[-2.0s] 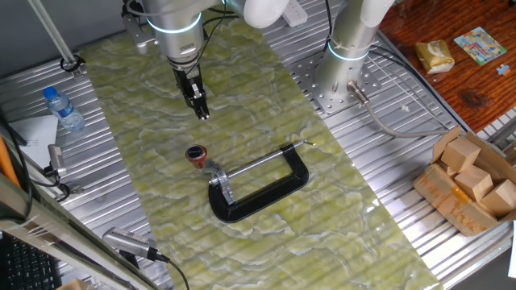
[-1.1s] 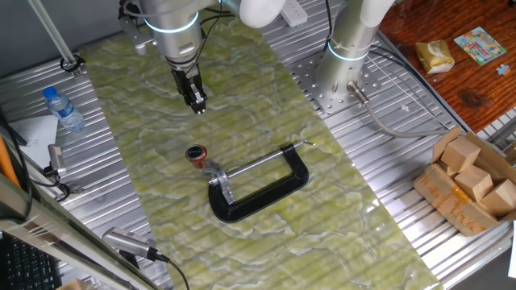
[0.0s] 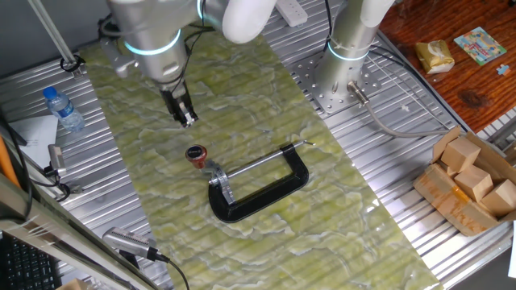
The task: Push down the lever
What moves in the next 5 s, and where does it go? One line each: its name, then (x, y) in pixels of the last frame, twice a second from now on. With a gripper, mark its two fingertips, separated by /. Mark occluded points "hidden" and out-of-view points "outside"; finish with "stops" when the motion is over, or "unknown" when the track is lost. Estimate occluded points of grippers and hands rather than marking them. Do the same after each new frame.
gripper: (191, 124)/(191, 124) (194, 136)/(194, 136) (193, 142)/(193, 142) (194, 142)/(194, 142) (194, 140)/(194, 140) (194, 140)/(194, 140) (195, 138)/(195, 138) (195, 138)/(195, 138) (196, 138)/(196, 138) (196, 144)/(196, 144) (197, 151)/(197, 151)

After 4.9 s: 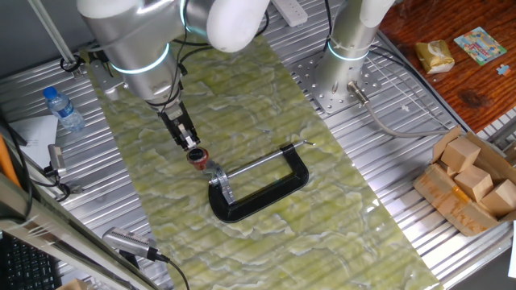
lever with red knob: (202, 164) (206, 168) (209, 173) (212, 179) (214, 182) (214, 183) (214, 184) (216, 188) (219, 194) (222, 199) (223, 200)
gripper: (197, 150)/(197, 150) (199, 155)/(199, 155) (204, 163)/(204, 163) (208, 169)/(208, 169) (210, 173)/(210, 173) (210, 173)/(210, 173) (210, 172)/(210, 172) (211, 174)/(211, 174) (215, 184)/(215, 184) (218, 190)/(218, 190) (218, 188)/(218, 188)

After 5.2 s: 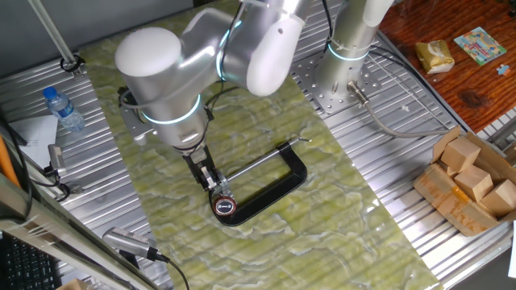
gripper: (215, 184)/(215, 184) (213, 174)/(213, 174) (213, 174)/(213, 174) (213, 174)/(213, 174) (213, 173)/(213, 173) (213, 174)/(213, 174) (218, 182)/(215, 182) (222, 186)/(215, 186) (223, 190)/(215, 191) (224, 193)/(217, 194) (224, 195)/(216, 196)

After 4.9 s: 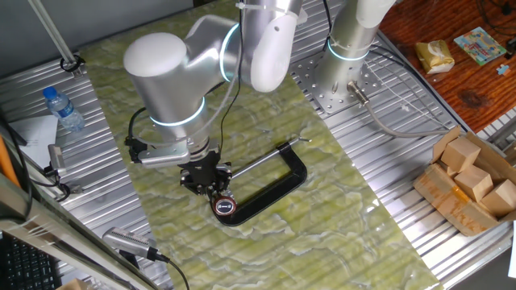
lever with red knob: (223, 201) (223, 201) (223, 201) (223, 201) (223, 201) (223, 200) (222, 197) (221, 195) (219, 191) stops
gripper: (224, 195)/(216, 196) (224, 194)/(216, 196) (224, 194)/(217, 197) (224, 194)/(217, 198) (222, 195)/(218, 197) (222, 194)/(218, 196) (221, 192)/(217, 194) (220, 188)/(216, 190) (218, 185)/(215, 187) stops

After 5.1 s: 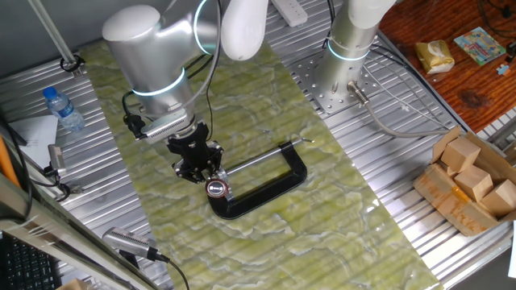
gripper: (217, 182)/(214, 184) (217, 182)/(214, 184) (218, 181)/(212, 184) (225, 179)/(210, 185) (223, 172)/(215, 175) (227, 178)/(223, 180) (229, 192)/(229, 192) (233, 201)/(233, 201) (233, 207)/(233, 207) stops

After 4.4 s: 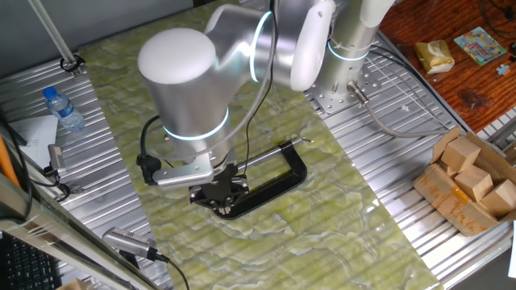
lever with red knob: (218, 192) (218, 191) (218, 190) (217, 187) (214, 183) (212, 178) (208, 172) (206, 168) (204, 165) (202, 162) (200, 160)
gripper: (230, 208)/(230, 208) (229, 207)/(229, 207) (228, 204)/(228, 204) (225, 197)/(225, 197) (223, 192)/(223, 192) (222, 185)/(222, 185) (218, 179)/(218, 179) (217, 173)/(217, 173) (217, 170)/(217, 170) (214, 165)/(214, 165) (211, 160)/(211, 160)

